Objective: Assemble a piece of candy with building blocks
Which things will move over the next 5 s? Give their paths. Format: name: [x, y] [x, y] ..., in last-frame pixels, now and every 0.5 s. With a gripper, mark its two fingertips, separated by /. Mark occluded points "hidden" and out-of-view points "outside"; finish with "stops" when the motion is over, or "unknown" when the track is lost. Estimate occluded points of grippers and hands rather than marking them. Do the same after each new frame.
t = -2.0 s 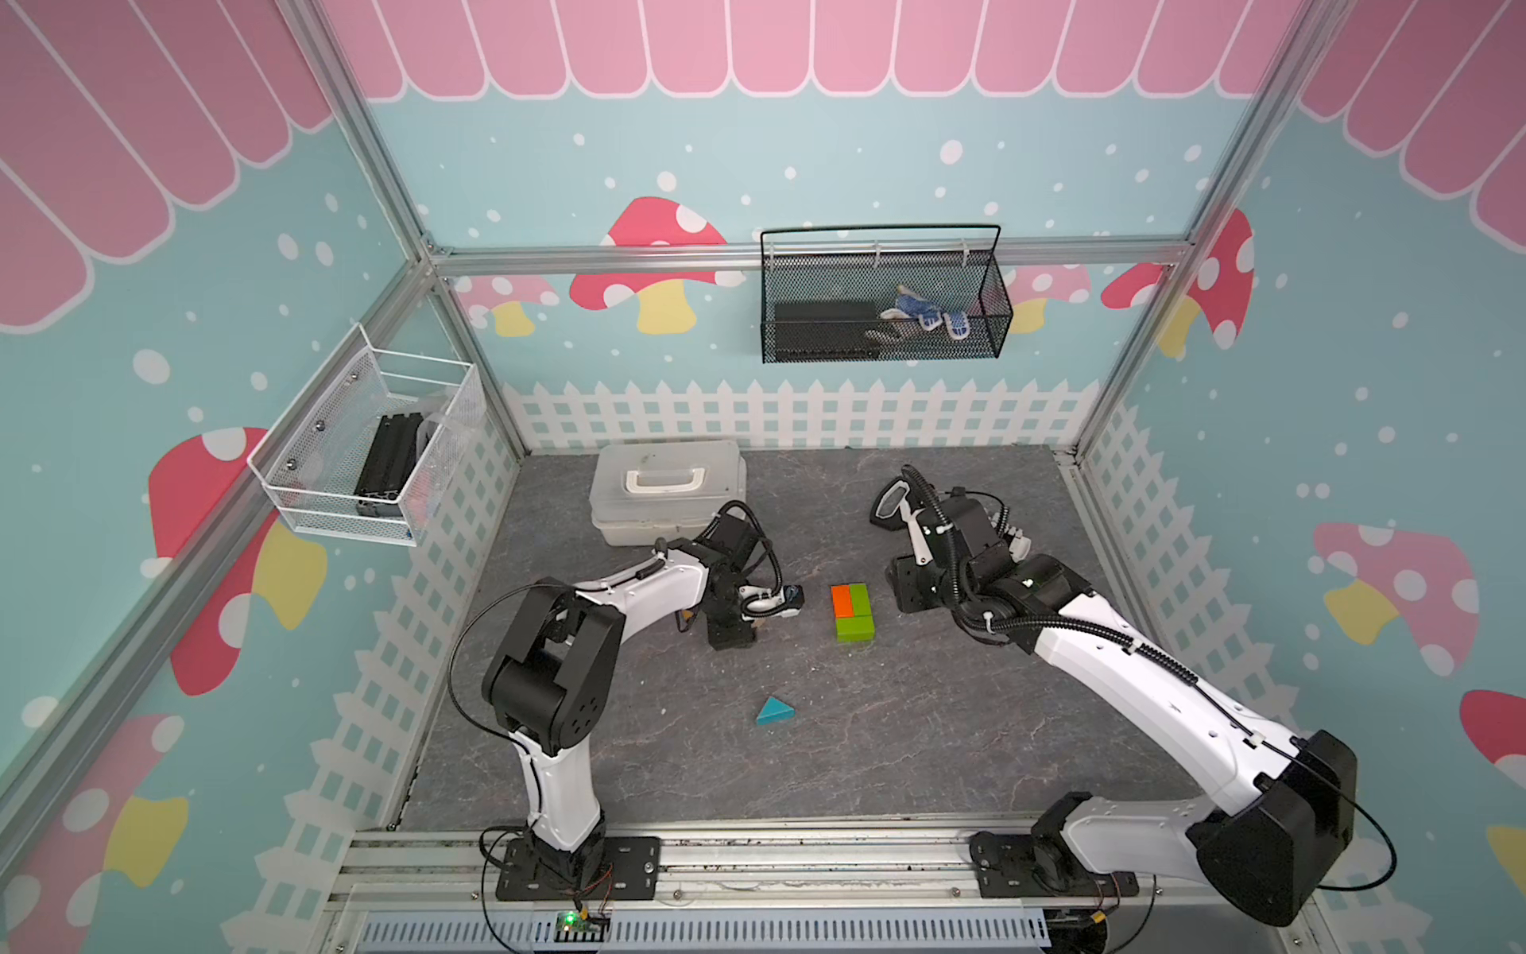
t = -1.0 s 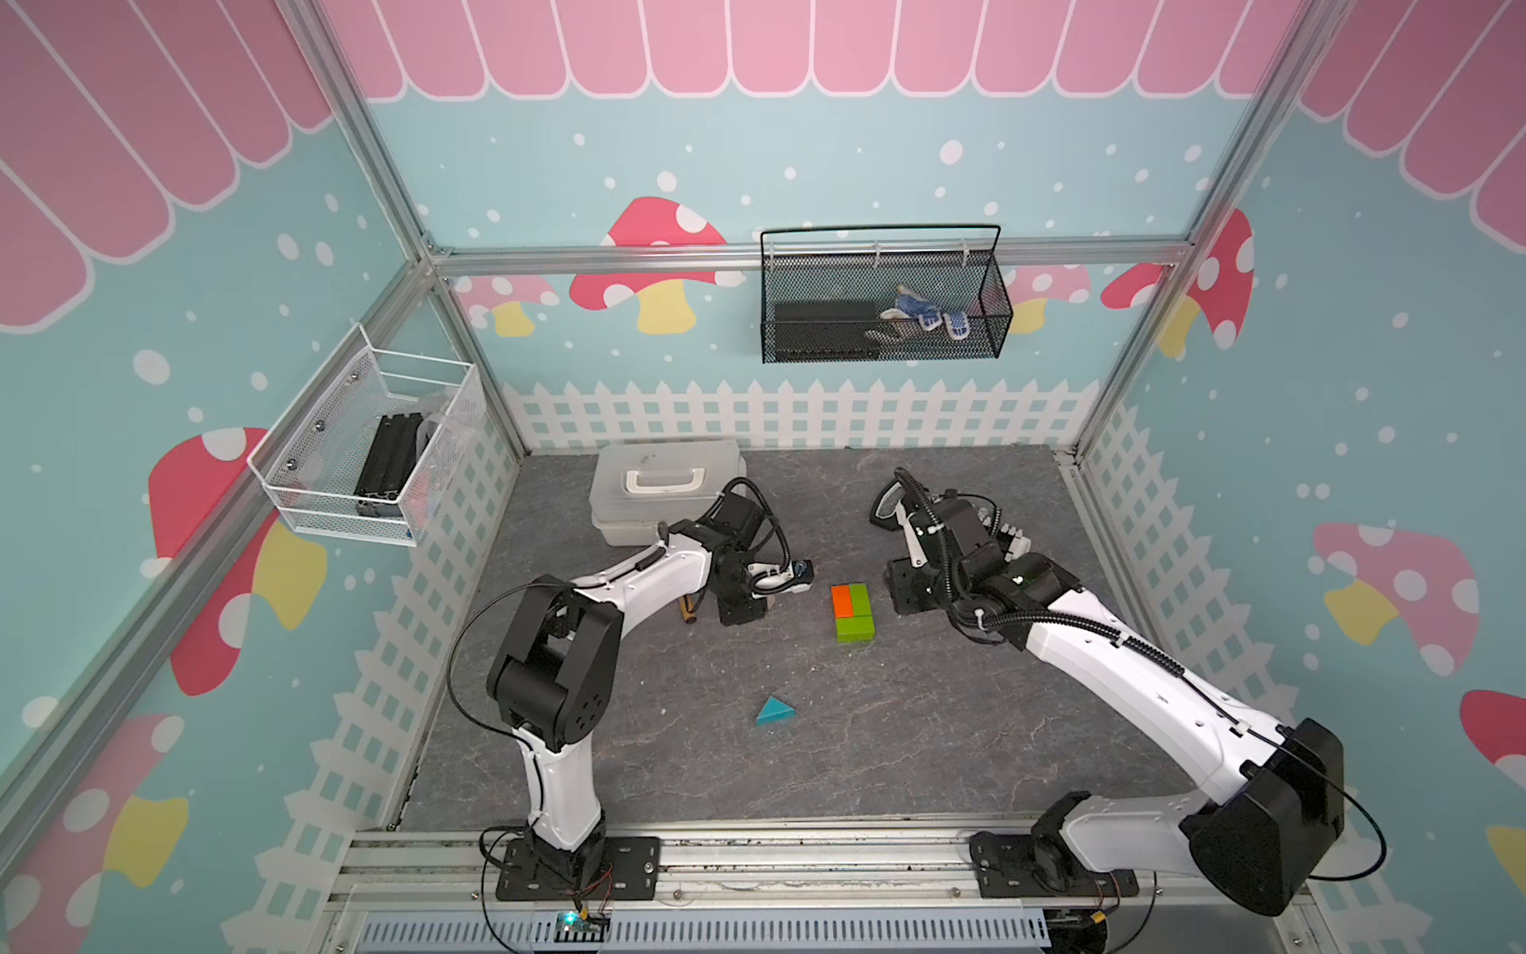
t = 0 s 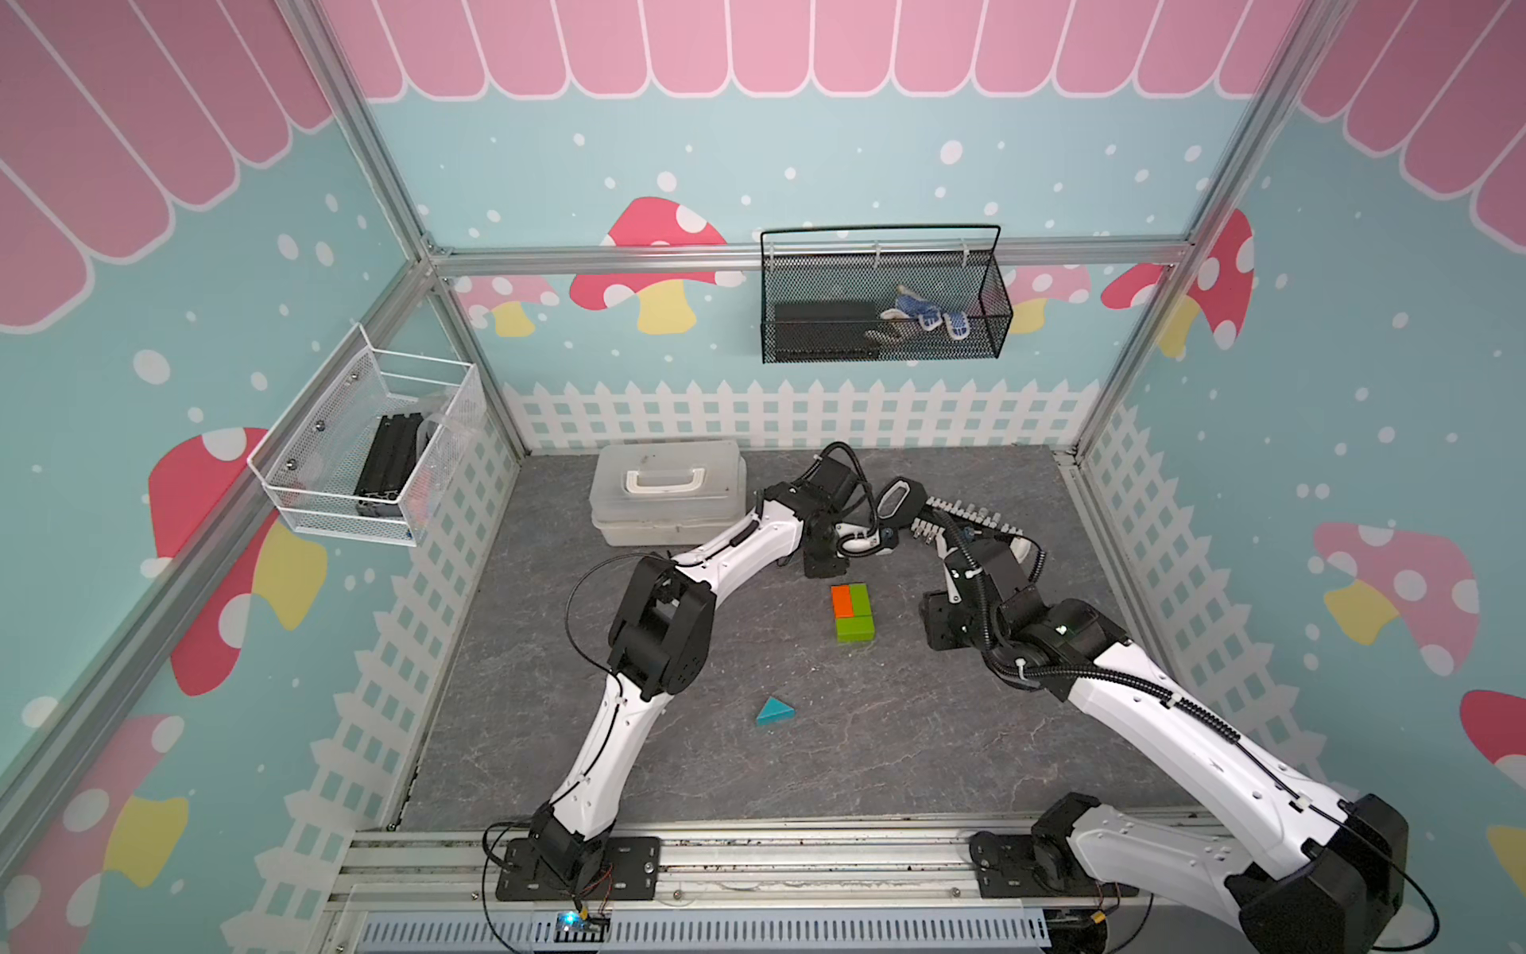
orange rectangular block: [842, 601] [842, 601] [842, 601] [842, 605] [842, 610] [842, 611] [842, 611] hidden hidden [832, 620] [810, 629]
left gripper: [827, 577]/[827, 560] [838, 582]/[838, 566] [840, 586]/[840, 568] [837, 589]/[837, 566] [845, 555]/[845, 533] [799, 509]/[801, 485] [763, 524]/[762, 502] [760, 548]/[758, 531] [761, 544]/[758, 527] [761, 544]/[758, 527] [734, 548]/[732, 525]
right gripper: [930, 637]/[923, 613] [932, 639]/[924, 615] [932, 641]/[925, 617] [930, 642]/[923, 618] [924, 640]/[917, 616] [883, 621]/[876, 598] [844, 615]/[837, 593] [835, 623]/[827, 602] [835, 627]/[829, 605] [824, 625]/[816, 606] [818, 647]/[801, 628]

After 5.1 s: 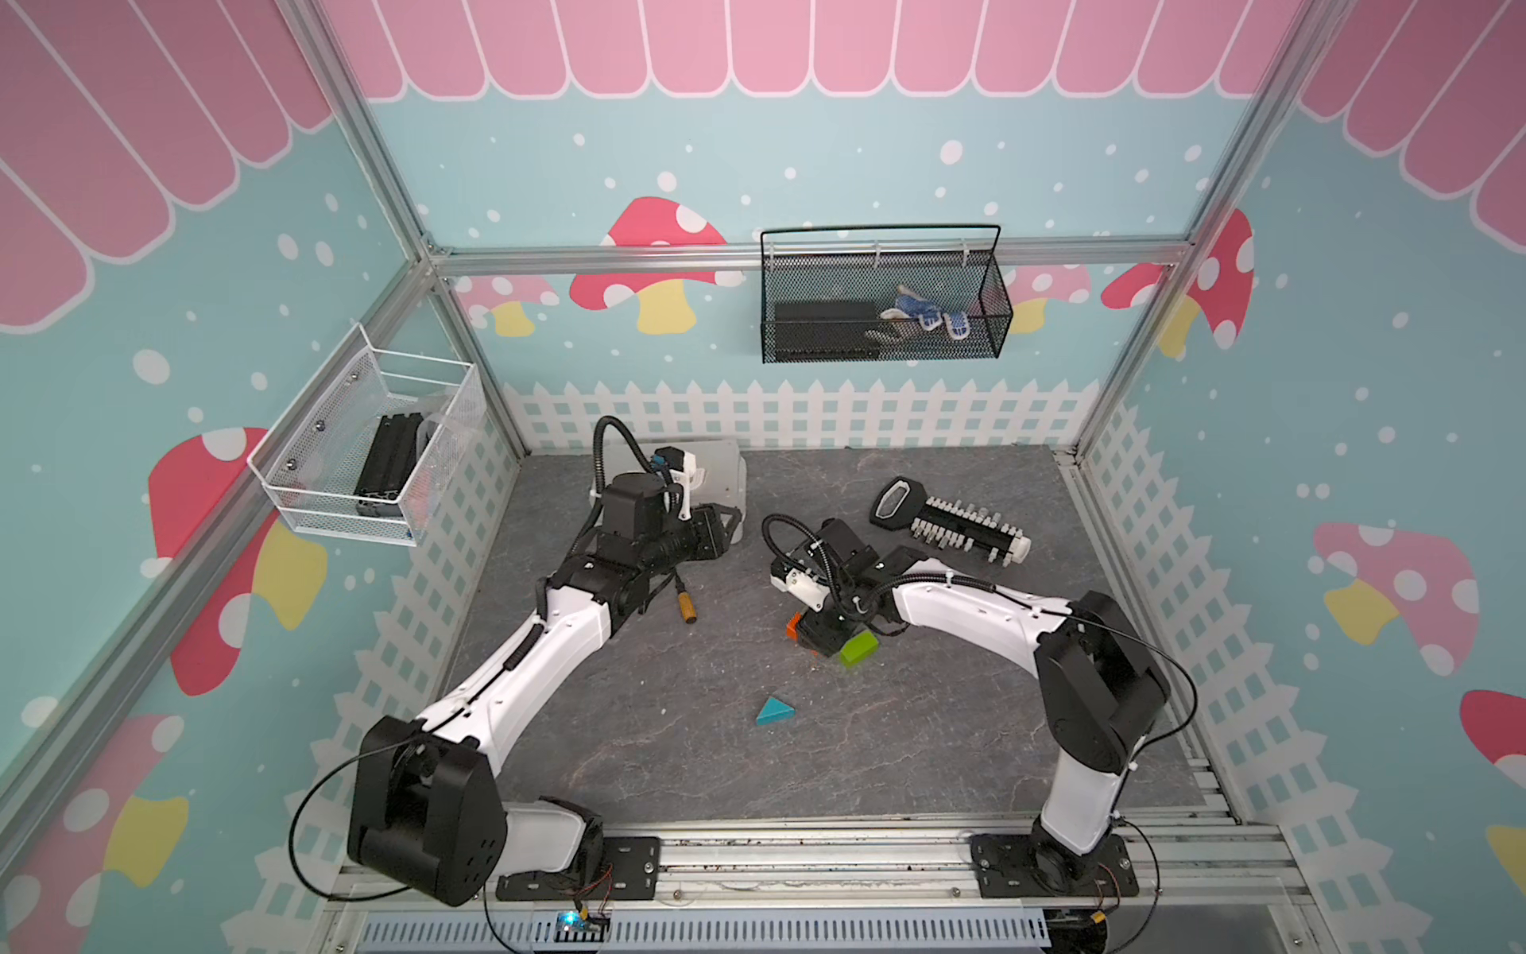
left gripper: [727, 549]/[725, 525] [717, 553]/[716, 528] [713, 556]/[713, 531] [732, 558]/[731, 537] [771, 571]/[769, 550] [787, 587]/[785, 570] [787, 587]/[785, 570] [785, 580]/[782, 565] [825, 587]/[823, 572] [815, 598]/[816, 584] [815, 609]/[817, 594]
right gripper: [818, 653]/[799, 634] [826, 655]/[803, 646] [842, 647]/[818, 640] [872, 635]/[859, 614] [877, 683]/[867, 661] [861, 663]/[854, 642] [858, 651]/[851, 630] [882, 654]/[875, 632] [855, 697]/[848, 676] [832, 691]/[825, 669] [830, 686]/[825, 665]

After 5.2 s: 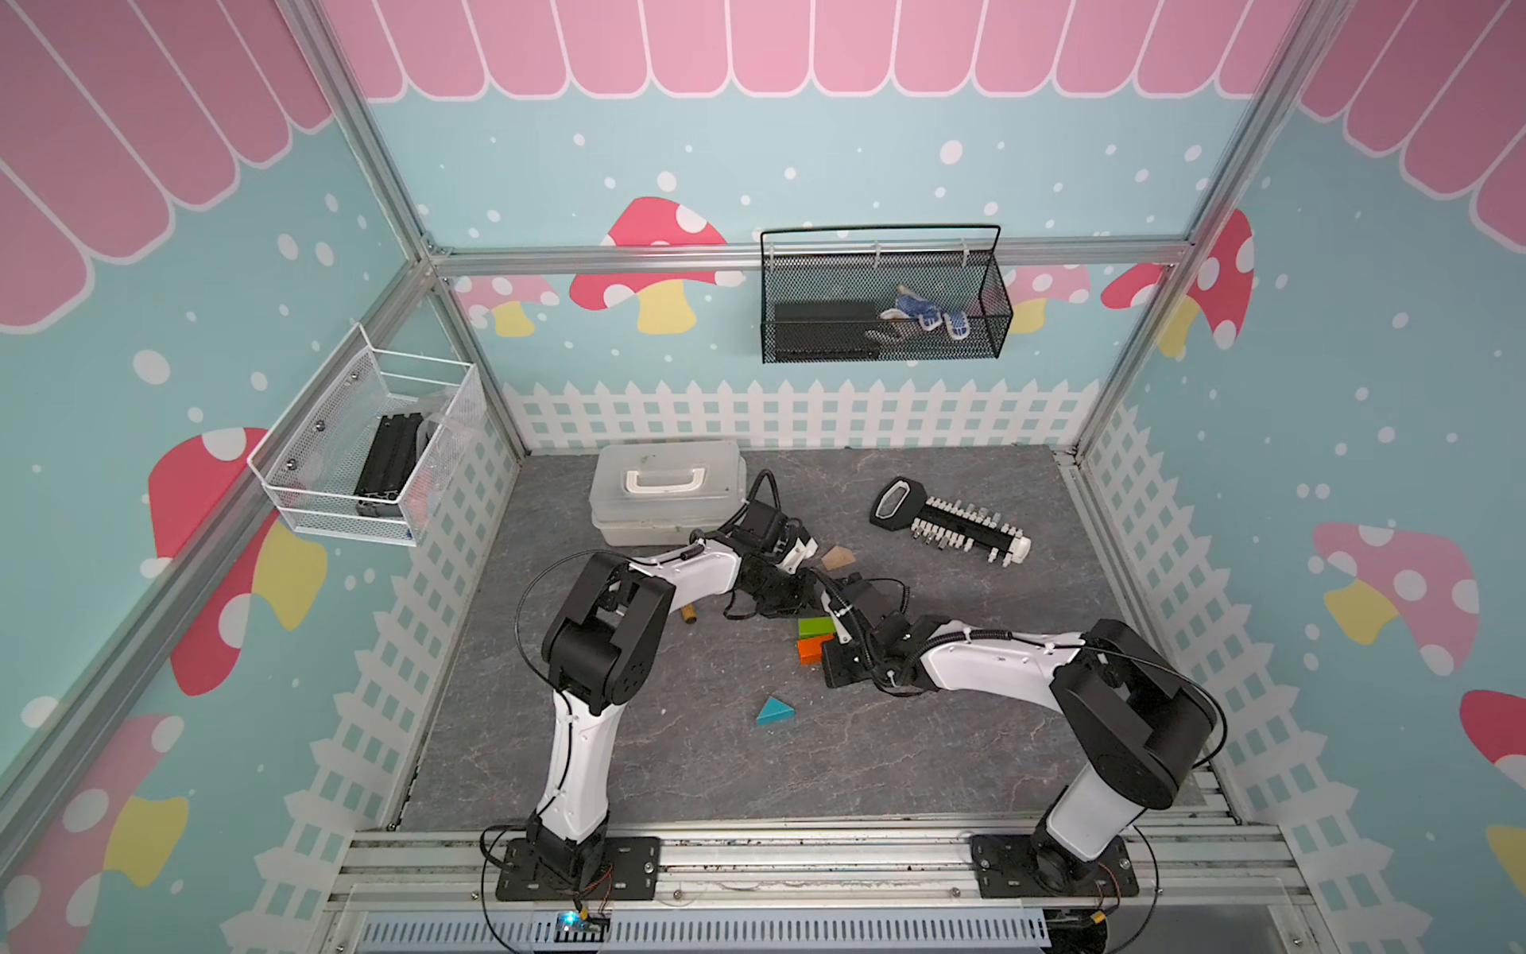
left gripper: [815, 613]/[818, 599] [796, 589]/[796, 575] [694, 549]/[689, 534] [746, 599]/[744, 587] [771, 636]/[769, 625] [786, 648]/[784, 638] [774, 641]/[771, 628] [732, 609]/[727, 595] [730, 663]/[725, 649] [754, 700]/[752, 686] [765, 717]/[764, 703]
right gripper: [830, 684]/[825, 663] [827, 677]/[823, 656] [877, 634]/[873, 613] [877, 649]/[875, 627] [859, 637]/[857, 618] [855, 640]/[853, 621] [854, 644]/[850, 625] [848, 667]/[839, 646] [823, 725]/[813, 704] [808, 727]/[800, 706] [809, 732]/[800, 710]

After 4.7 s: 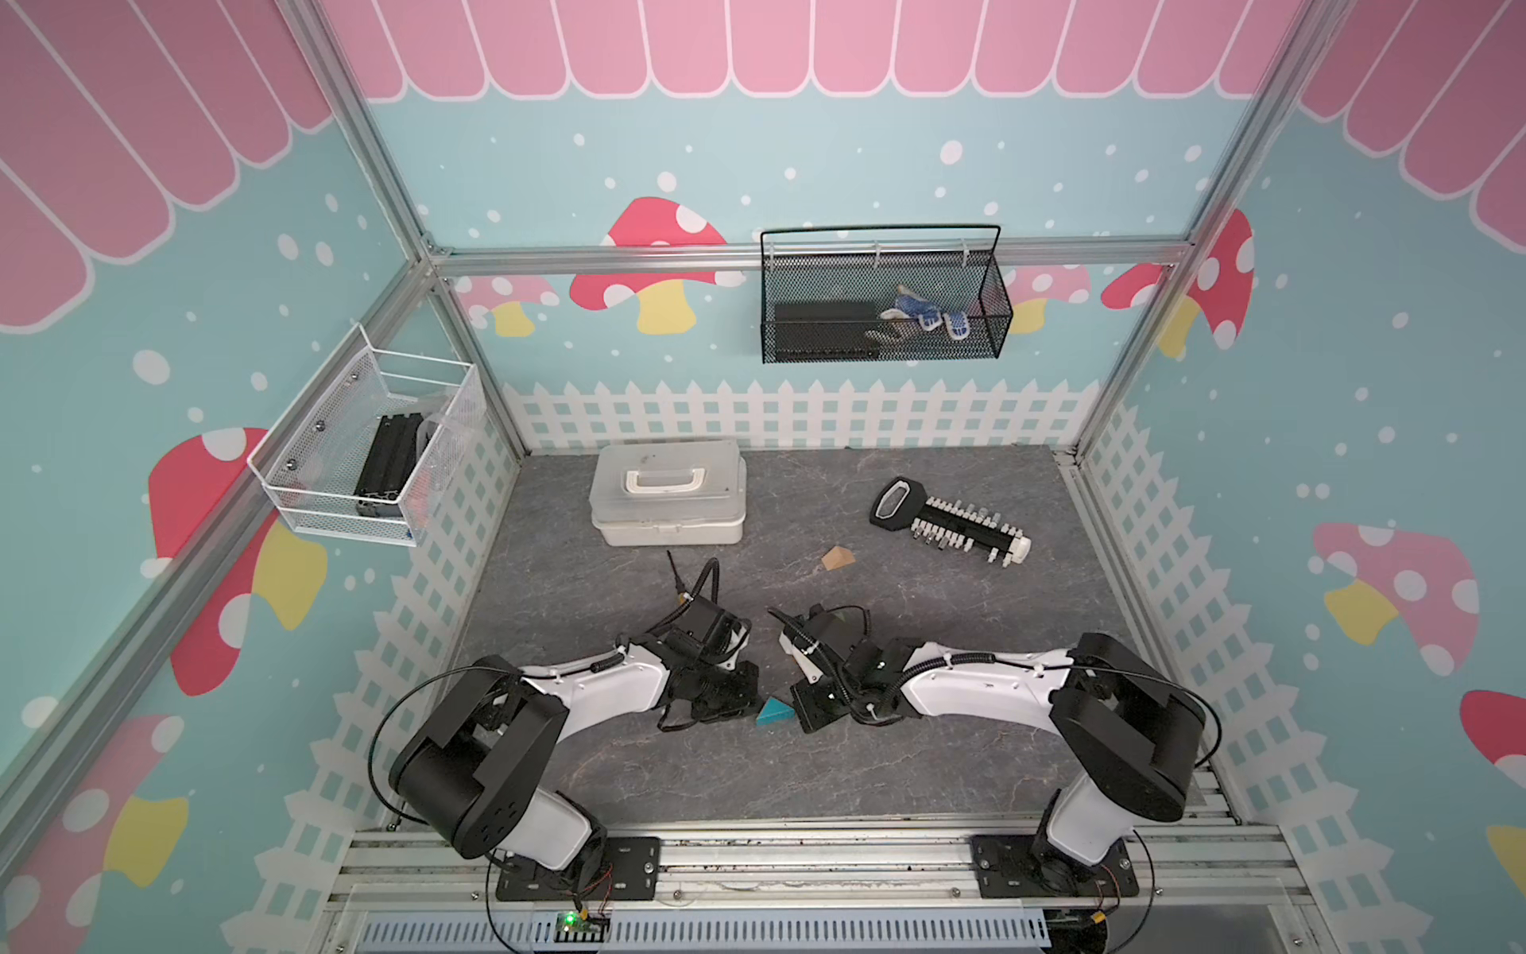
left gripper: [761, 711]/[761, 696] [768, 721]/[767, 707] [771, 727]/[769, 713] [769, 729]/[766, 714] [771, 728]/[768, 714] [752, 709]/[749, 694] [661, 657]/[654, 636] [665, 661]/[658, 642] stops
right gripper: [804, 727]/[794, 706] [812, 735]/[804, 713] [819, 749]/[811, 728] [808, 744]/[799, 723] [798, 732]/[788, 710] [794, 724]/[784, 702] [783, 719]/[771, 698] [777, 725]/[765, 704] stops

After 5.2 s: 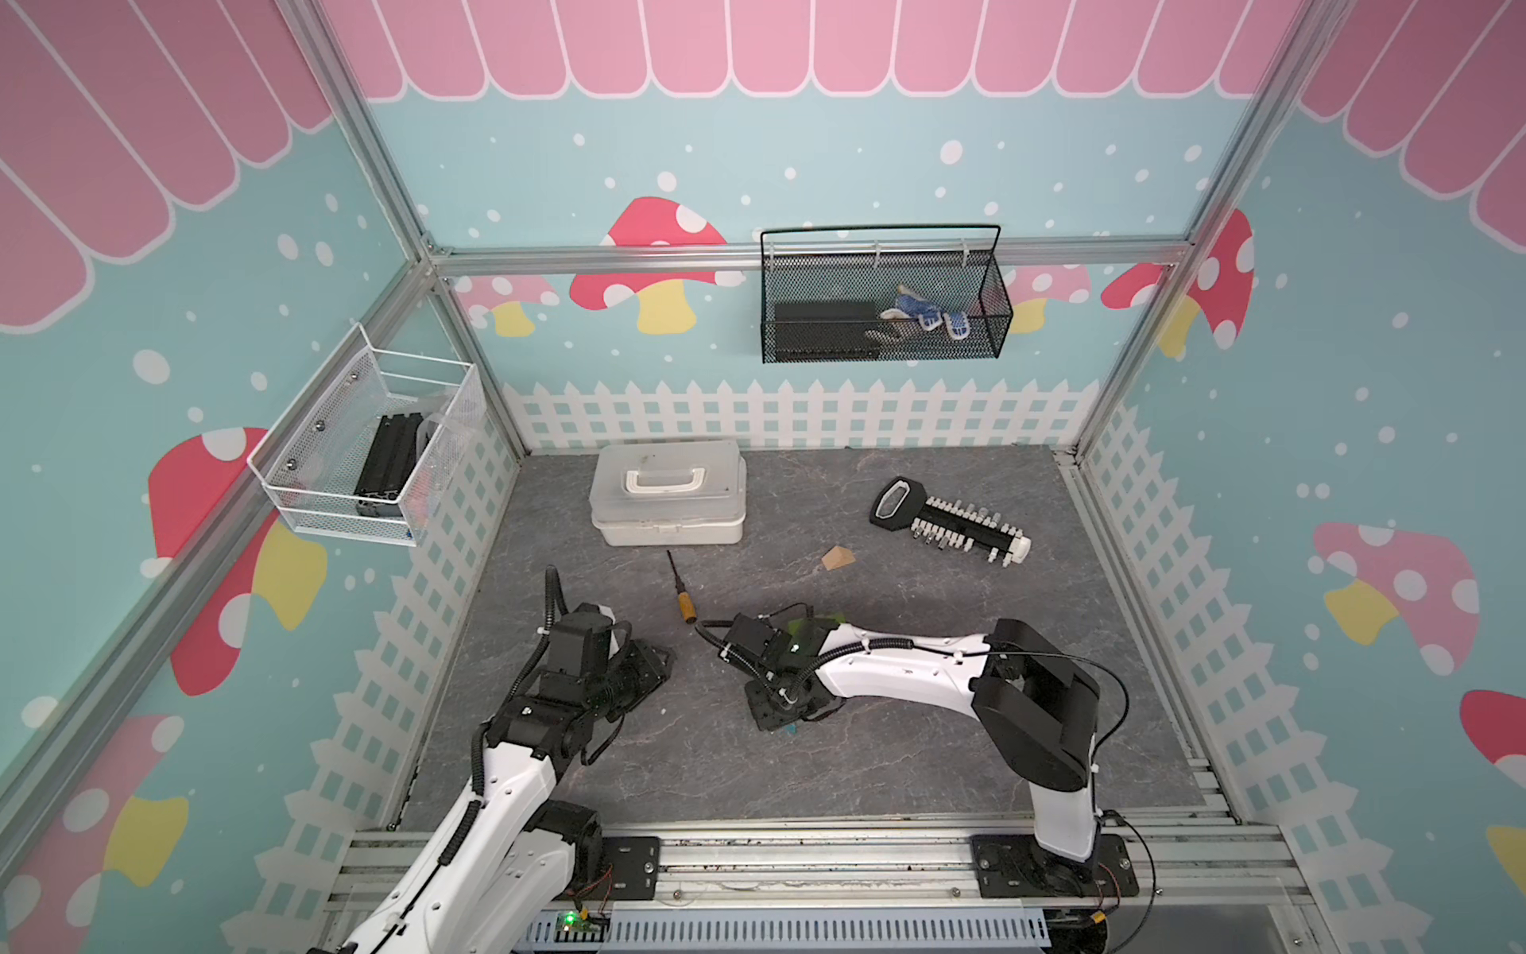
tan wooden triangle block: [837, 558] [837, 558] [837, 558] [837, 558] [837, 558] [837, 558] [837, 558] [837, 559] [843, 565] [858, 584] [857, 583]
teal triangle block: [789, 713] hidden hidden hidden [861, 625] stops
left gripper: [670, 670]/[663, 651] [671, 669]/[664, 650] [672, 668]/[665, 649] [676, 666]/[669, 649] [677, 665]/[670, 649] [677, 667]/[670, 651] [677, 668]/[670, 651] [681, 665]/[674, 649] [691, 649]/[684, 632] [723, 611]/[718, 594] [808, 566]/[805, 550]
right gripper: [768, 727]/[758, 706] [812, 687]/[804, 666] [857, 647]/[849, 626] [858, 635]/[851, 614] [854, 634]/[847, 613] [852, 634]/[845, 613] [836, 577]/[831, 556] [823, 555]/[816, 536] [831, 563]/[824, 544] [858, 577]/[851, 558] [867, 591]/[861, 570]

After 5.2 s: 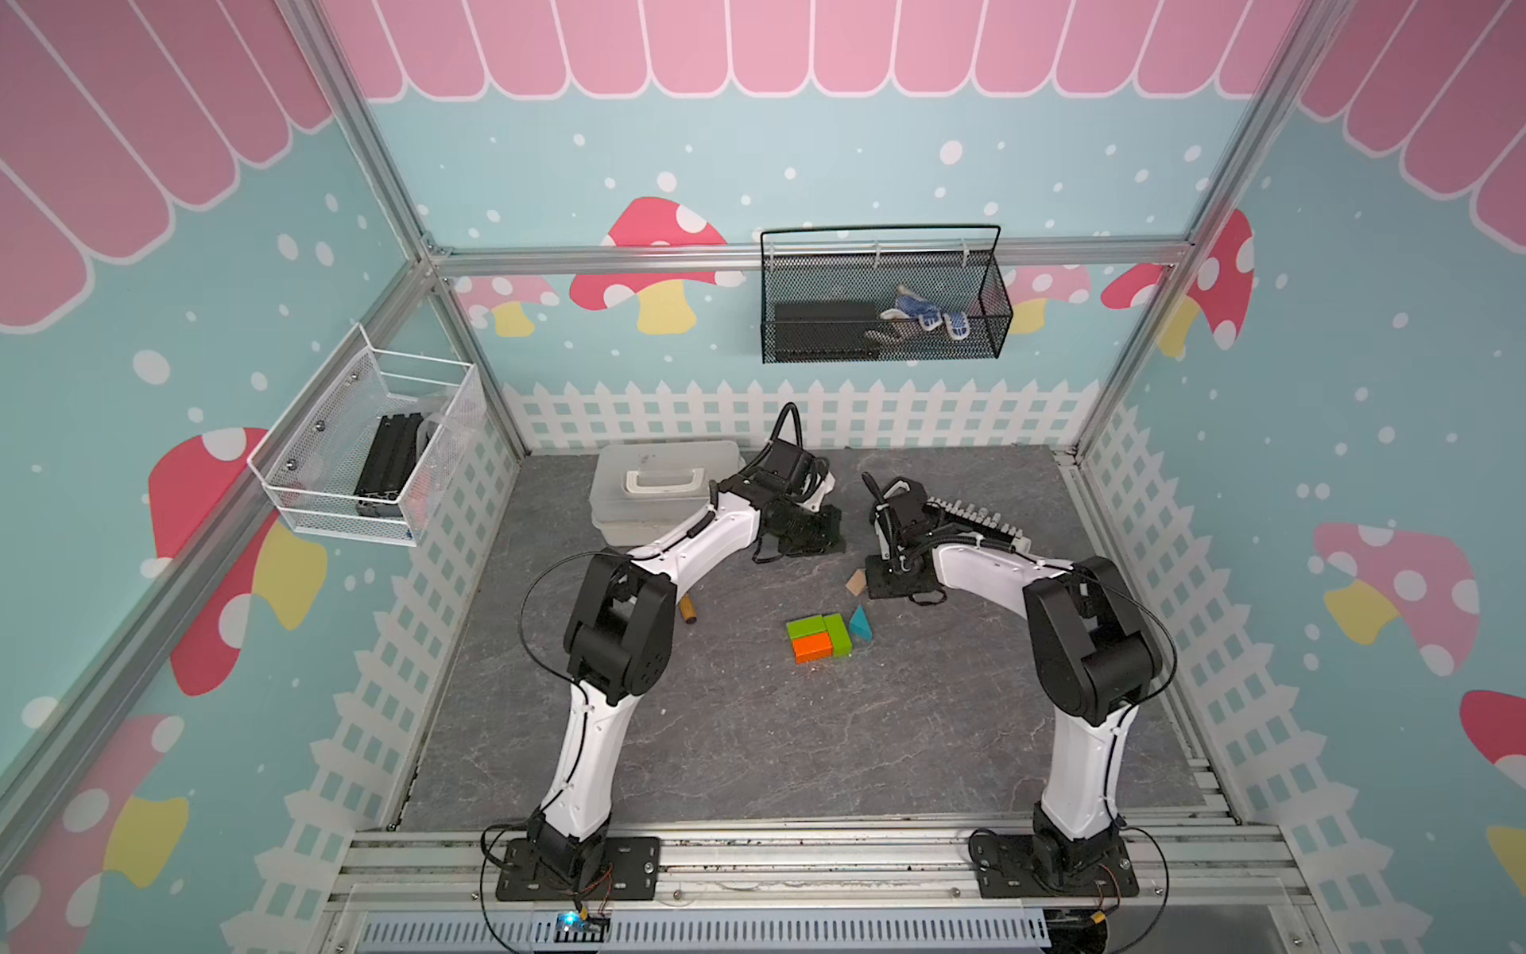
left gripper: [842, 549]/[839, 532] [835, 566]/[833, 550] [830, 577]/[830, 560] [831, 577]/[830, 560] [810, 575]/[808, 559] [794, 573]/[791, 556] [835, 578]/[833, 560] [859, 585]/[856, 568] [853, 590]/[851, 573] [843, 592]/[842, 575] [835, 594]/[835, 575]
right gripper: [870, 596]/[866, 575] [860, 588]/[855, 566] [855, 584]/[850, 563] [847, 580]/[842, 559] [839, 573]/[834, 554] [852, 569]/[847, 550] [863, 560]/[858, 540] [855, 562]/[850, 543] [854, 570]/[849, 551] stops

